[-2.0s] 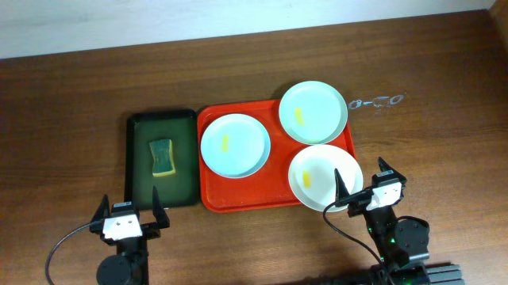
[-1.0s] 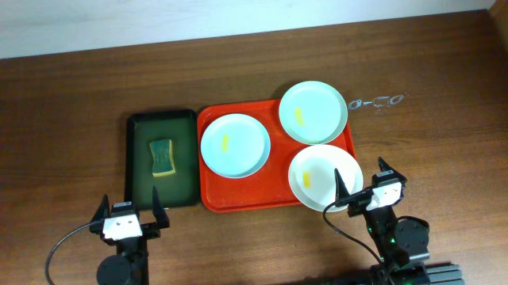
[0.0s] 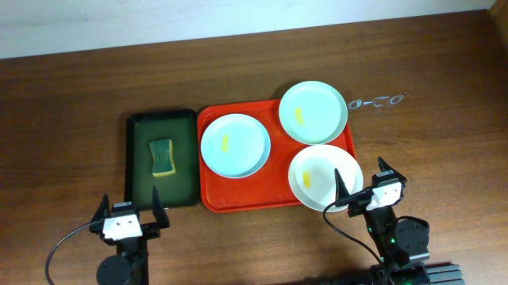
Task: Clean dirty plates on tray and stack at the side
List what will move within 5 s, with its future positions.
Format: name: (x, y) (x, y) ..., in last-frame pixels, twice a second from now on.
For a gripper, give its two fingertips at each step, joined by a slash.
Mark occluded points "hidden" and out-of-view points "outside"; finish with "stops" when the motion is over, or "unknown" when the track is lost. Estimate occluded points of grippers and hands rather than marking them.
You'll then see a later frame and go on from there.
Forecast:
light blue plate: (235, 146) (235, 146) (235, 146) (235, 146) (235, 146) (235, 146) (235, 146) (235, 146) (235, 146) (239, 148) (242, 156)
robot's left gripper: (108, 196)/(152, 188) (108, 196)/(152, 188) (108, 196)/(152, 188) (108, 196)/(152, 188) (105, 193)/(150, 186) (116, 190)/(163, 190) (118, 158)/(161, 154) (148, 158)/(164, 155) (144, 159)/(162, 155) stops
robot's right gripper: (338, 170)/(378, 159) (338, 170)/(378, 159) (338, 170)/(378, 159) (338, 170)/(378, 159) (338, 170)/(378, 159) (347, 171)/(391, 155) (302, 120)/(330, 117) (271, 135)/(286, 134) (267, 136)/(272, 135) (271, 145)/(271, 145) (266, 157)/(285, 156)

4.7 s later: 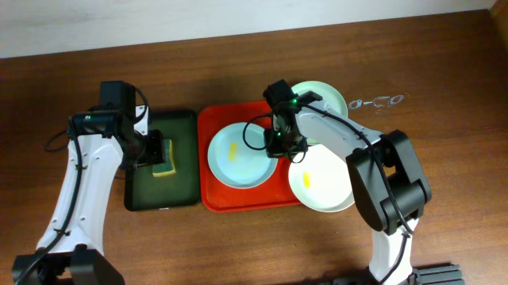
green and yellow sponge: (163, 158) (163, 158) (163, 158) (163, 158) (163, 158) (163, 158) (162, 158) (160, 156) (156, 148) (157, 145) (158, 143)
robot's left gripper: (142, 159)/(163, 155) (141, 159)/(164, 155) (140, 160)/(165, 155) (140, 160)/(165, 155) (140, 160)/(165, 155) (151, 158)/(170, 154) (159, 158)/(168, 157) (158, 151)/(158, 151) (156, 145)/(156, 145) (159, 144)/(159, 144) (159, 142)/(159, 142)
robot's right gripper: (276, 156)/(276, 156) (256, 135)/(290, 135) (281, 124)/(296, 128) (271, 152)/(279, 153) (270, 151)/(270, 151) (265, 155)/(274, 154) (265, 154)/(273, 153) (260, 152)/(276, 152) (268, 147)/(279, 150) (268, 151)/(281, 152) (266, 150)/(274, 150)

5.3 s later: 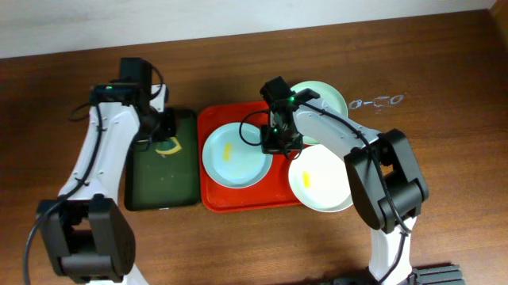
green and yellow sponge: (167, 138) (219, 135) (221, 148) (220, 139) (228, 147) (231, 154) (231, 154) (236, 156) (179, 146) (167, 161) (163, 167)
robot's left gripper: (169, 134)/(169, 134) (221, 135)/(221, 135) (225, 147)/(225, 147) (237, 148)/(237, 148) (224, 148)/(224, 148) (236, 145)/(236, 145) (230, 154)/(230, 154) (247, 148)/(247, 148) (181, 143)/(181, 143) (167, 163)/(167, 163) (156, 172)/(169, 171)
robot's right gripper: (271, 153)/(271, 153) (272, 156)/(272, 156) (270, 154)/(271, 154) (269, 154)/(269, 154) (268, 154)/(268, 154) (268, 154)/(268, 154) (268, 154)/(268, 154) (268, 155)/(268, 155) (267, 155)/(268, 155) (260, 156)/(272, 155) (261, 156)/(272, 155)

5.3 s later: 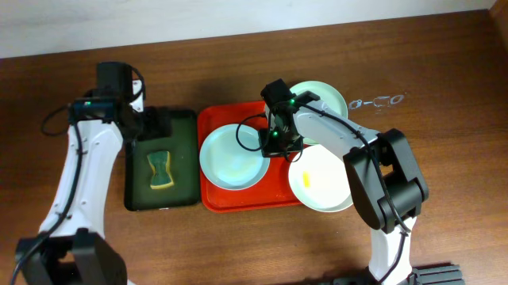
light blue plate: (234, 157) (234, 158) (237, 159) (239, 160) (231, 148) (202, 124) (173, 111) (159, 99) (175, 96) (231, 120) (255, 147)
robot's left gripper: (125, 133)/(165, 125) (106, 137)/(145, 124) stops
robot's right gripper: (267, 156)/(267, 156) (268, 155)/(268, 155) (270, 156)/(270, 156) (273, 158)/(274, 158) (271, 151)/(271, 151) (228, 132)/(228, 132) (204, 88)/(204, 88) (174, 80)/(174, 80) (193, 93)/(193, 93) (285, 113)/(285, 113) (289, 144)/(289, 144)

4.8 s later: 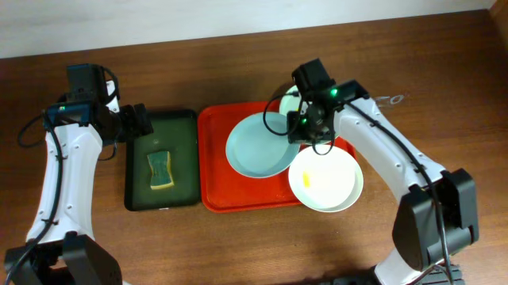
light blue plate: (263, 145) (245, 150) (296, 144) (347, 138) (388, 134) stops
white plate: (325, 178) (325, 178) (325, 178) (325, 178) (325, 178) (325, 178) (320, 181) (296, 174) (259, 162) (253, 159) (253, 157)
robot's right gripper: (297, 137)/(297, 137) (279, 148)/(279, 148) (283, 139)/(283, 139) (430, 149)/(430, 149) (397, 162)/(410, 172) (364, 183)/(380, 188) (360, 194)/(361, 194) (307, 178)/(307, 178) (280, 167)/(287, 169) (287, 158)/(291, 159) (288, 158)/(290, 159)

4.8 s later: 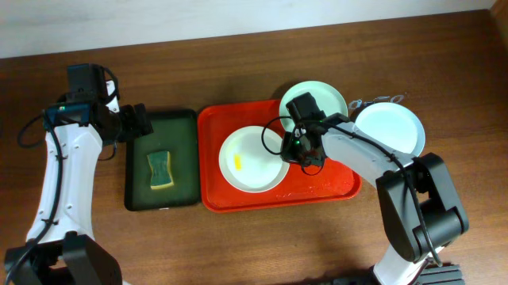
green and yellow sponge: (160, 170) (160, 170) (161, 170) (161, 170) (161, 170) (151, 140) (154, 144) (156, 144) (164, 142) (198, 142) (222, 151)
robot's left gripper: (106, 137)/(145, 125) (131, 153)/(166, 141) (149, 171)/(172, 167) (154, 173)/(168, 170) (160, 168)/(160, 168) (149, 135)/(149, 135) (157, 143)/(157, 143) (158, 144)/(158, 144) (168, 138)/(168, 138) (201, 137)/(201, 137) (226, 154)/(226, 154)
robot's right gripper: (288, 158)/(291, 158) (284, 159)/(285, 159) (284, 159)/(284, 159) (284, 159)/(284, 159) (280, 156)/(285, 156) (282, 159)/(282, 159) (281, 159)/(282, 159) (282, 160)/(282, 160) (277, 161)/(283, 161) (279, 162)/(279, 162) (278, 162)/(278, 162)

